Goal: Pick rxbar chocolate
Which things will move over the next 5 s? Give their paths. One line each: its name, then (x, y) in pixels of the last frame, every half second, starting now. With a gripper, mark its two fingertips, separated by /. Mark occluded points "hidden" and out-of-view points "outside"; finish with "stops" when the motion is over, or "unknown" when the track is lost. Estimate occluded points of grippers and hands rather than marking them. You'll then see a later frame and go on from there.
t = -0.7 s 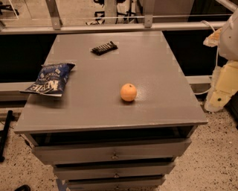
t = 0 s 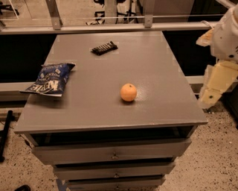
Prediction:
robot gripper: (203, 106)/(197, 43) (173, 91)/(169, 40) (149, 78)/(148, 35) (147, 76)/(147, 35) (142, 75)/(144, 36) (132, 69)/(138, 33) (124, 63)/(133, 32) (116, 57)/(128, 33) (108, 50)/(123, 33) (102, 52)/(117, 36) (98, 53)/(113, 38)

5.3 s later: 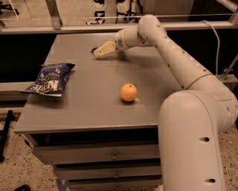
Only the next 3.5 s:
black chocolate rxbar: (105, 48) (104, 48) (104, 48) (106, 44) (111, 39) (115, 37) (118, 36) (121, 35)
robot gripper: (95, 54)/(110, 39) (94, 55)/(108, 41) (97, 53)/(104, 44) (100, 48)/(106, 39) (105, 44)/(111, 34) (111, 41)/(116, 30) (115, 41)/(119, 28) (118, 40)/(121, 26)

